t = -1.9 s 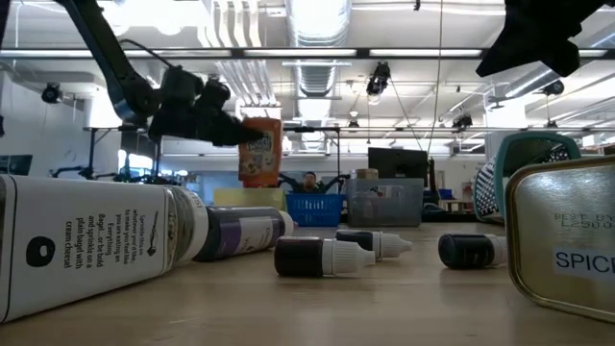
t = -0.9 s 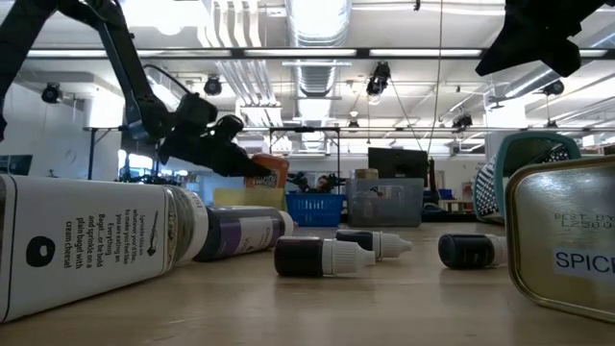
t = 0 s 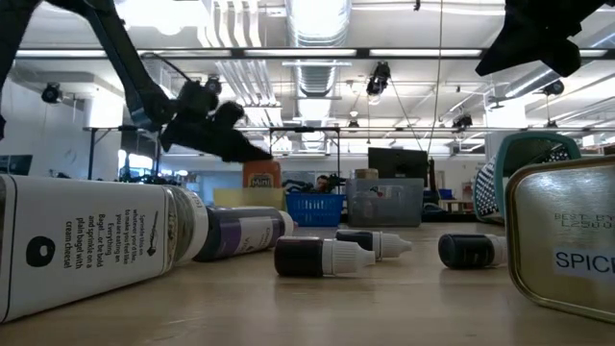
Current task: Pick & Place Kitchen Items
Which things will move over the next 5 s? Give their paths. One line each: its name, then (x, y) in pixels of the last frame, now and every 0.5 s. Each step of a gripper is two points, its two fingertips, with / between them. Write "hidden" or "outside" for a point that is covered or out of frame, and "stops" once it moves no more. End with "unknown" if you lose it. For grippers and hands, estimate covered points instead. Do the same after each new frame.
robot's left gripper: (272, 154)/(271, 153) (266, 138)/(265, 136) (261, 148)/(261, 148) (255, 162)/(255, 162) (262, 167)/(262, 167) (269, 154)/(269, 154) (258, 123)/(258, 123) (237, 162)/(237, 162) (251, 177)/(251, 177) (234, 159)/(234, 159) (241, 66)/(241, 66)

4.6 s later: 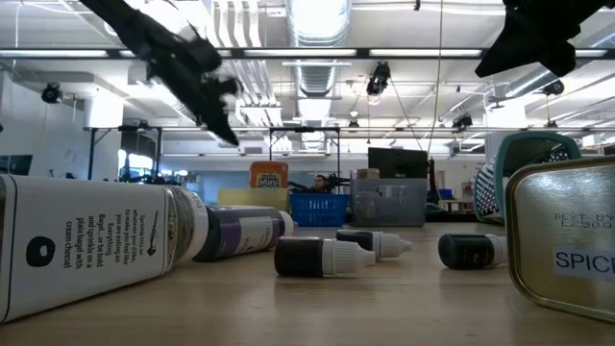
robot's left gripper: (238, 141)/(238, 141) (240, 51)/(240, 51) (240, 11)/(240, 10) outside (231, 25)/(216, 13) (202, 61)/(174, 66) (163, 100)/(126, 107) (150, 142)/(110, 144) (144, 170)/(101, 169) (138, 193)/(94, 193) (132, 214)/(87, 216)
robot's right gripper: (477, 75)/(477, 75) (476, 74)/(476, 74) (475, 74)/(475, 74) (475, 74)/(475, 74) (474, 74)/(474, 74) (470, 70)/(470, 70) stops

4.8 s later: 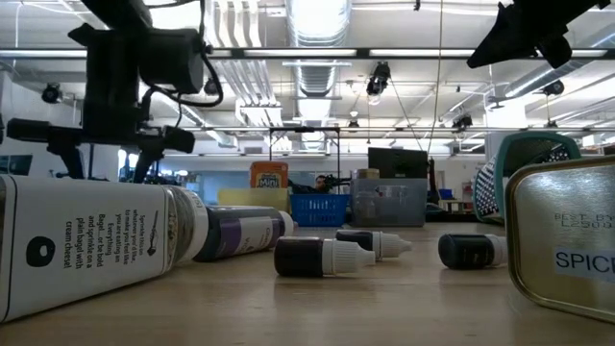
glass jar of green herbs: hidden hidden hidden (177, 173) (265, 113) (333, 85) (382, 63) (414, 41) (435, 25) (451, 7) hidden
robot's left gripper: (131, 206)/(85, 206) (136, 220)/(92, 223) (135, 229)/(96, 233) (188, 186)/(155, 193) (268, 115)/(254, 105) (311, 128)/(303, 115) (369, 97)/(366, 90) (393, 81)/(391, 77) (417, 66)/(420, 57) (464, 22)/(467, 6) outside
robot's right gripper: (468, 66)/(468, 66) (468, 66)/(468, 66) (468, 66)/(468, 66) (467, 66)/(467, 66) (448, 48)/(448, 48) (451, 36)/(452, 41) (448, 4)/(447, 28) (443, 3)/(444, 27) (464, 20)/(463, 38) (488, 10)/(489, 26) outside

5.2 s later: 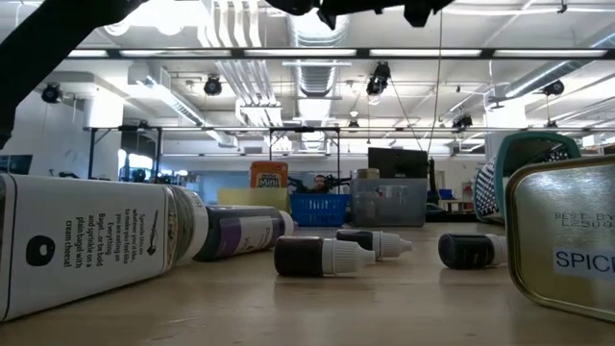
glass jar of green herbs: hidden hidden hidden hidden (475, 0) (468, 0) (449, 0) (441, 0) (433, 0) (425, 0) (420, 0)
robot's left gripper: outside outside outside outside (414, 5)/outside outside outside outside outside outside outside
robot's right gripper: outside outside outside outside outside outside (428, 5)/outside (417, 8)/outside (411, 4)/outside (403, 6)/outside (400, 12)/outside

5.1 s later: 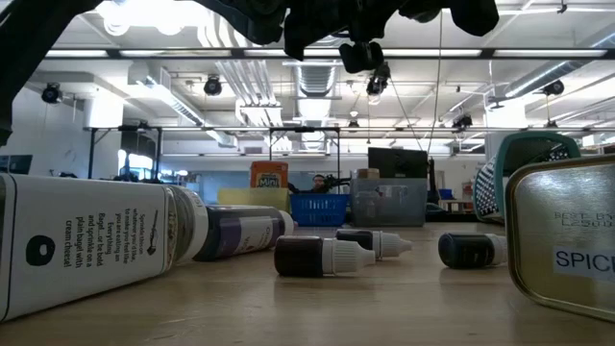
glass jar of green herbs: (419, 0) (418, 0) (418, 0) (416, 0) (409, 1) (401, 2) (397, 32) (397, 86) (388, 93) (380, 77) (385, 61)
robot's left gripper: outside outside outside outside outside outside (402, 56)/(392, 31) (386, 124)/(386, 118) (376, 112)/(370, 110) (370, 102)/(365, 101) (379, 81)/(376, 79)
robot's right gripper: (400, 12)/outside (398, 12)/outside (396, 11)/outside (397, 13)/outside (409, 18)/outside outside outside outside outside outside/(445, 1) outside/(431, 24)

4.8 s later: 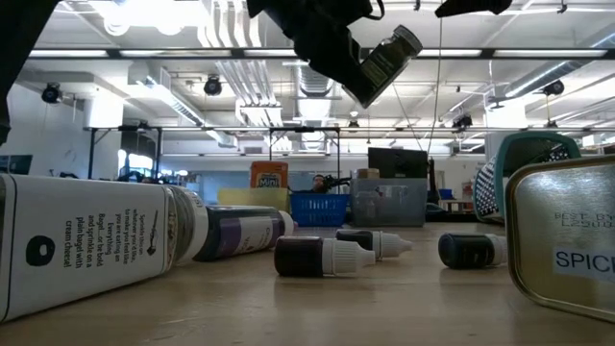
glass jar of green herbs: (382, 66) (389, 52) (391, 49) (391, 50) (392, 50) (392, 49) (393, 55) (399, 83) (403, 110) (398, 142) (396, 174)
robot's left gripper: (374, 92)/(370, 90) (382, 76)/(379, 74) (382, 76)/(378, 73) (382, 73)/(378, 71) (383, 70)/(380, 68) (383, 69)/(380, 67) (365, 82)/(361, 83) (316, 76)/(319, 69) (301, 37)/(307, 25) stops
robot's right gripper: outside/(436, 16) (415, 10)/(417, 29) (398, 20)/(399, 32) (395, 26)/(397, 35) (396, 31)/(399, 40) (396, 33)/(397, 40) (396, 35)/(398, 41) (402, 64)/(405, 69) (403, 97)/(408, 102) (398, 135)/(402, 138) (393, 160)/(395, 162)

